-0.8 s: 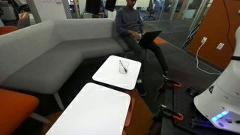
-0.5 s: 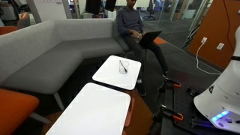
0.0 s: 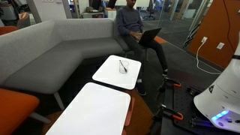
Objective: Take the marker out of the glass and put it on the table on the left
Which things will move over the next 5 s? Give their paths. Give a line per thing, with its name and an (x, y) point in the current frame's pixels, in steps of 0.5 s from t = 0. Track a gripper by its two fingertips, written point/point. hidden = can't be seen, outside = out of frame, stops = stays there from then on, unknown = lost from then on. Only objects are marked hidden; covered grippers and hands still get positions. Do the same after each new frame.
black and white marker: (123, 66) (123, 66) (123, 66) (123, 66) (123, 66) (123, 66) (123, 66) (123, 66) (123, 66) (123, 65) (123, 60)
gripper: (109, 7)/(95, 7) (119, 28)/(110, 31) (123, 37)/(114, 41) (127, 41)/(118, 45) (127, 50)/(121, 55) (125, 56)/(120, 60) (125, 60)/(121, 62) (125, 62)/(122, 64) (124, 63)/(121, 65) (121, 64)/(120, 65) (122, 62)/(121, 62)

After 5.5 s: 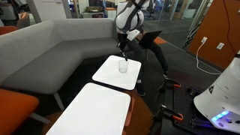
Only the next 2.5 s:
black and white marker: (124, 55) (115, 56) (108, 64) (105, 77) (107, 90) (109, 96)
gripper: (122, 53)/(121, 53) (114, 51)/(113, 52) (107, 60)/(105, 61) (100, 72)/(99, 73) (105, 88)/(104, 89) (106, 92)/(104, 95)

